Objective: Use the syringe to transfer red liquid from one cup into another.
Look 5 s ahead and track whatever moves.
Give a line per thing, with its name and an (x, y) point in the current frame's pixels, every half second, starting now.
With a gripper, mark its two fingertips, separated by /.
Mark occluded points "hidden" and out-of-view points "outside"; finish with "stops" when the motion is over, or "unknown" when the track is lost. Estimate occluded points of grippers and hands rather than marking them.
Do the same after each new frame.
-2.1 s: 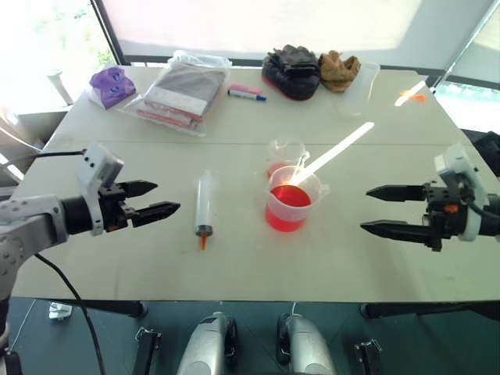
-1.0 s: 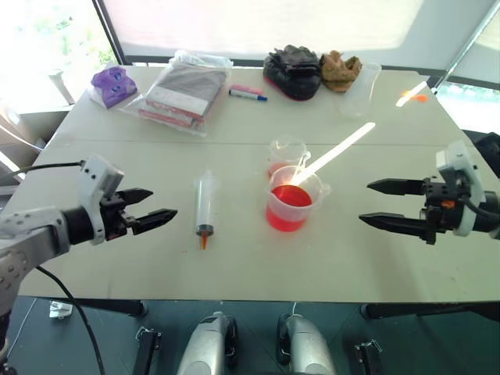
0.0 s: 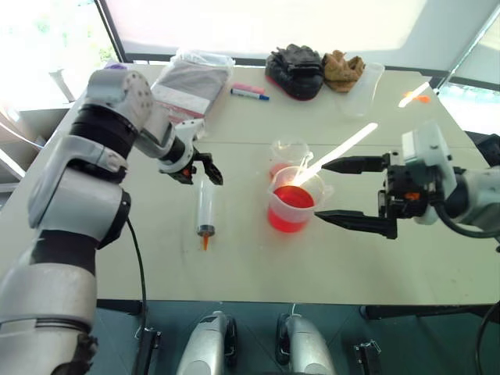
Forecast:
clear syringe with orange tip: (205, 208) (205, 208) (216, 147) (239, 69) (274, 90) (309, 111) (311, 129) (310, 130) (309, 137) (305, 161) (302, 165)
left gripper: (222, 184)/(191, 183) (225, 201)/(196, 198) (232, 141)/(218, 135) (255, 62)/(248, 54) (291, 88)/(280, 75) (326, 114)/(312, 96) (328, 135)/(312, 116) (326, 134)/(310, 116) (326, 143)/(310, 123) (320, 165)/(306, 145) (316, 169)/(303, 149)
right gripper: (314, 213)/(321, 166) (310, 207)/(321, 162) (332, 175)/(349, 133) (369, 102)/(402, 62) (352, 86)/(389, 37) (335, 70)/(376, 12) (329, 82)/(369, 24) (344, 81)/(385, 25) (327, 95)/(365, 42) (314, 115)/(346, 66) (310, 121)/(324, 98)

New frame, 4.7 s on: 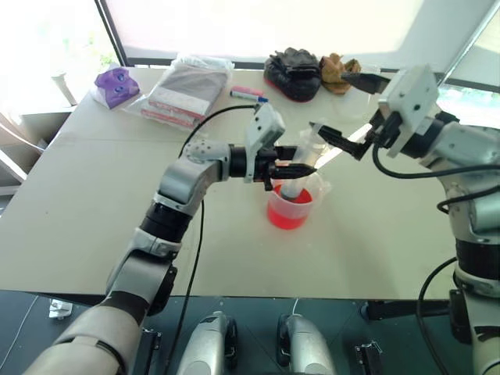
clear syringe with orange tip: (302, 166) (302, 165) (299, 162) (304, 165) (309, 167) (312, 148) (330, 53) (303, 83) (304, 93) (304, 103) (304, 107)
left gripper: (316, 170)/(303, 149) (316, 169)/(302, 149) (312, 166)/(299, 148) (317, 171)/(303, 153) (321, 176)/(307, 158) (325, 159)/(309, 141) (351, 59)/(327, 42) (316, 91)/(298, 73) (316, 102)/(299, 86) (316, 112)/(300, 98) (316, 116)/(300, 102)
right gripper: (309, 123)/(341, 75) (310, 120)/(312, 114) (309, 114)/(312, 108) (316, 115)/(332, 91) (324, 116)/(353, 74) (352, 135)/(384, 95) (359, 128)/(394, 91) (370, 72)/(417, 31) (347, 65)/(385, 27) (325, 58)/(353, 23) (315, 54)/(325, 38)

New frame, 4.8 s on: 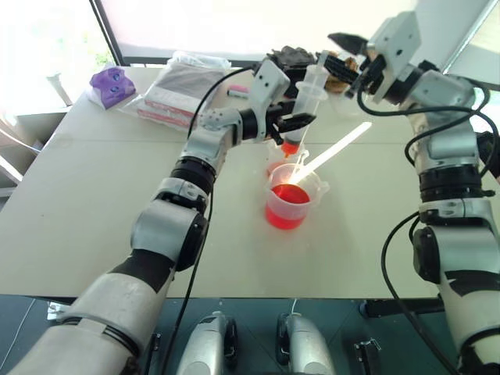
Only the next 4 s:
clear syringe with orange tip: (305, 107) (302, 108) (300, 109) (298, 109) (297, 103) (286, 84) (229, 119) (201, 213) (204, 210)
left gripper: (316, 116)/(301, 103) (315, 115)/(299, 101) (314, 113)/(298, 100) (312, 112)/(296, 98) (310, 106)/(294, 93) (302, 85)/(285, 73) (244, 112)/(236, 106) (216, 203)/(205, 196) (226, 175)/(220, 169)
right gripper: (316, 53)/(327, 36) (314, 56)/(322, 42) (312, 60)/(317, 49) (310, 64)/(313, 55) (311, 71)/(320, 55) (329, 89)/(356, 51) (327, 132)/(344, 91) (295, 212)/(300, 177) (295, 212)/(302, 180)

